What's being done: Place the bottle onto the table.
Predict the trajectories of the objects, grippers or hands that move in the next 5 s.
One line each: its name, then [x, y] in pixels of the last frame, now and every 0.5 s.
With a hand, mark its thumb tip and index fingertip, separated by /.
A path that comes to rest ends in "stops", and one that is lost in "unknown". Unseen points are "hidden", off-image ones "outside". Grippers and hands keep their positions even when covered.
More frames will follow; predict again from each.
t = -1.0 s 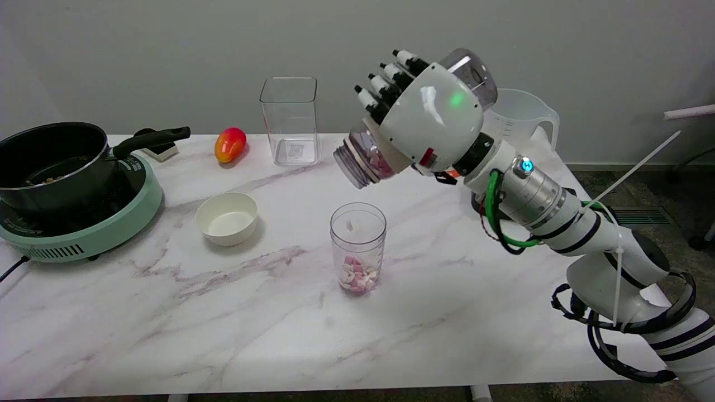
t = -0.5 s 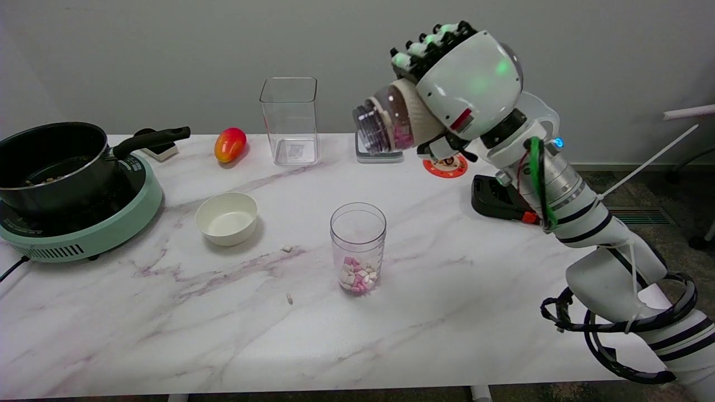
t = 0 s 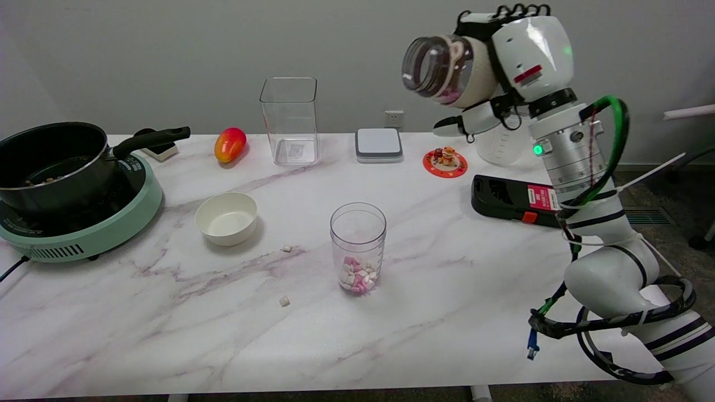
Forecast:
clear bottle with beige sleeve: [470, 77] [492, 90] [473, 116] [461, 131] [445, 139] [425, 148] [422, 152] [420, 155] [425, 161] [431, 167] [434, 171]
right robot hand: [435, 128]/[455, 44] [442, 127]/[477, 67] [432, 135]/[463, 97] [426, 138]/[455, 111] [410, 147]/[439, 120] [389, 161]/[416, 132] [386, 164]/[414, 135] [384, 167]/[412, 137] [389, 173]/[418, 142] [395, 178]/[425, 147] [399, 182]/[428, 150]

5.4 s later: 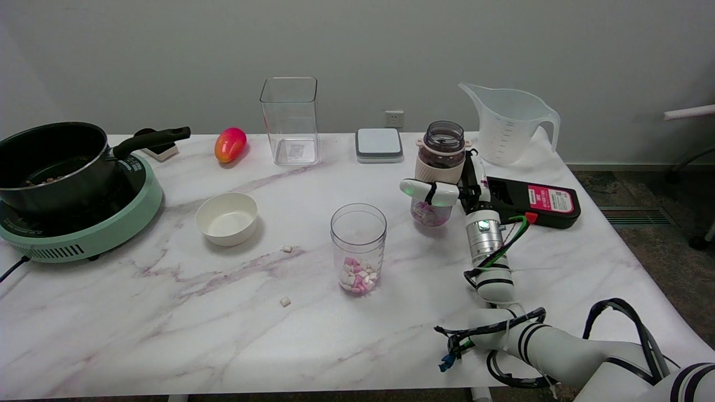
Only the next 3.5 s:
right robot hand: [402, 185]/[431, 153] [401, 188]/[430, 157] [405, 194]/[428, 157] [407, 203]/[426, 150] [419, 221]/[444, 134] [422, 223]/[449, 128] [430, 227]/[463, 122] [443, 220]/[486, 111]

